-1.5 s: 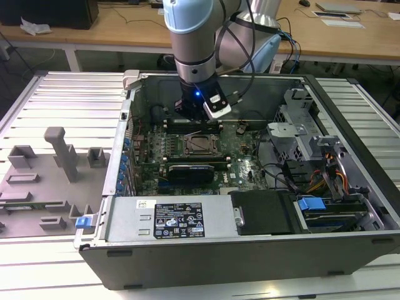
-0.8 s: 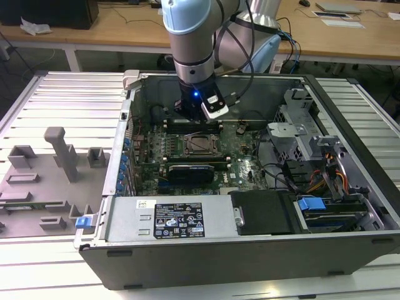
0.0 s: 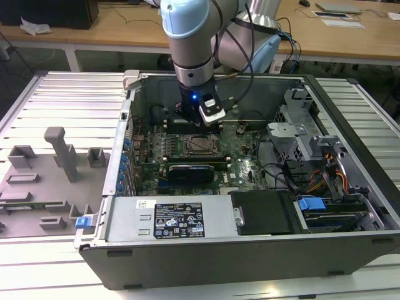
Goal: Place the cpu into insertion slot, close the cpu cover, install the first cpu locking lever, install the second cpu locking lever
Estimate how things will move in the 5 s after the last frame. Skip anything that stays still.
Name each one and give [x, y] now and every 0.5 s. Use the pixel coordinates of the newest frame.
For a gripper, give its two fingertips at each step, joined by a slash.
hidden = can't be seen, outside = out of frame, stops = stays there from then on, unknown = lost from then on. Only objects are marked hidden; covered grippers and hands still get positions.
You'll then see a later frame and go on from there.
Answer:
gripper: [205, 131]/[205, 131] [206, 133]/[205, 133] [206, 134]/[205, 134] [206, 132]/[206, 132] [206, 131]/[206, 131] [207, 131]/[207, 131] [201, 133]/[201, 133] [201, 135]/[201, 135] [202, 140]/[202, 140] [202, 143]/[202, 143] [202, 143]/[202, 143]

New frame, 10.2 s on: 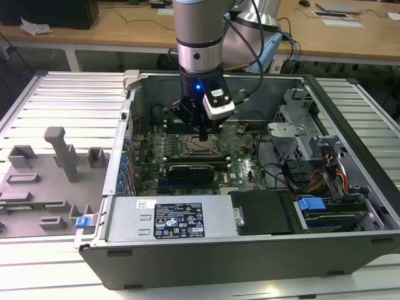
gripper: [204, 139]/[204, 139] [204, 141]/[204, 141] [201, 145]/[201, 145] [199, 148]/[199, 148] [198, 150]/[198, 150] [198, 150]/[198, 150] [197, 151]/[197, 151] [195, 151]/[195, 151] [194, 152]/[194, 152] [192, 154]/[192, 154] [189, 153]/[188, 153]

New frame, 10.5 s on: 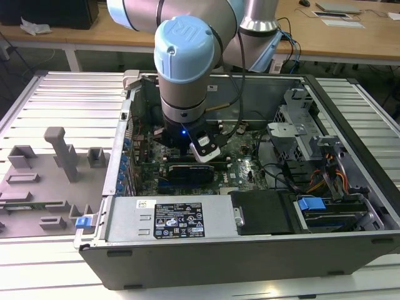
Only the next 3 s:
gripper: [185, 153]/[185, 153] [185, 152]/[185, 152] [186, 150]/[185, 150] [191, 152]/[191, 152] [199, 153]/[198, 153] [200, 149]/[199, 149] [201, 144]/[200, 144]

